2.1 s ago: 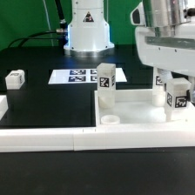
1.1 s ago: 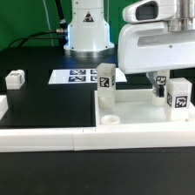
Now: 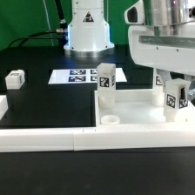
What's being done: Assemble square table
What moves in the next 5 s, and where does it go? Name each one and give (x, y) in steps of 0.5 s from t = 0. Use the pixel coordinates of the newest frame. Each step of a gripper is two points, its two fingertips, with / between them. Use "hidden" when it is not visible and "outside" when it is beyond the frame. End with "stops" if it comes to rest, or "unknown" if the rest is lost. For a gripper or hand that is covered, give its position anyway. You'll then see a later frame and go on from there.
gripper: (174, 94)/(186, 98) (182, 93)/(182, 99) (172, 89)/outside (164, 91)/outside (167, 95)/outside (171, 95)/(188, 97) (176, 94)/(183, 100) (179, 93)/(178, 101) (178, 91)/(178, 105) (183, 72)/(187, 85) (184, 75)/(187, 88)

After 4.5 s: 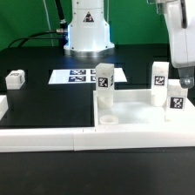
gripper: (183, 72)/(187, 85) (184, 75)/(187, 88) (165, 64)/(173, 74) (133, 60)/(155, 64) (119, 63)/(151, 63) (50, 64)/(84, 60) (2, 72)/(38, 68) (4, 73)/(39, 69) outside/(12, 73) outside/(15, 75) outside/(11, 77)

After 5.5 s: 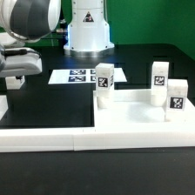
white table leg with tags: (15, 80) (15, 80) (16, 80) (17, 80) (17, 73) (16, 55) (27, 42) (44, 40) (66, 53) (82, 60) (108, 71)
gripper: outside/(17, 77) (4, 82)/(29, 79) (8, 82)/(27, 80) (12, 82)/(23, 80) (10, 76)/(22, 74) (6, 61)/(18, 59) (23, 35)/(39, 33) (22, 33)/(39, 32) (64, 45)/(83, 45) (62, 44)/(82, 45) (95, 55)/(114, 56)

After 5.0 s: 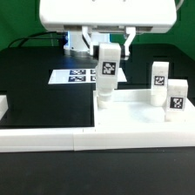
white table leg with tags: (108, 71) (107, 85) (109, 92) (113, 95) (115, 97) (115, 98) (115, 98) (115, 98) (115, 98) (113, 98) (106, 99)
gripper: (95, 55)/(114, 56) (100, 74)/(118, 74) (99, 81)/(117, 82) (104, 83)/(122, 84) (107, 86)/(124, 87) (101, 86)/(130, 87) (96, 86)/(135, 87) (96, 86)/(135, 87) (104, 81)/(144, 77) (86, 92)/(126, 89) (93, 93)/(117, 91)

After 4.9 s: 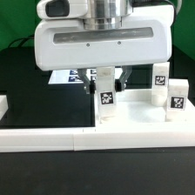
white table leg with tags: (106, 99) (107, 99) (108, 99) (109, 99) (111, 100) stops
gripper: (93, 93)/(117, 91) (97, 92)/(115, 93) (96, 92)/(108, 97) (101, 92)/(105, 98) (102, 90)/(125, 101) (97, 92)/(132, 98) (90, 95)/(130, 96) (102, 95)/(118, 97) (103, 94)/(108, 99) (104, 94)/(103, 100) (102, 93)/(121, 100)

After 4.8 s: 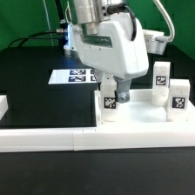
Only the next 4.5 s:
gripper: (105, 92)/(120, 100) (97, 95)/(129, 99) (103, 97)/(123, 98) (108, 95)/(116, 99) (116, 96)/(112, 102) (102, 96)/(120, 104) (92, 99)/(127, 100) (99, 99)/(119, 102) (104, 99)/(111, 103) (110, 98)/(107, 105)

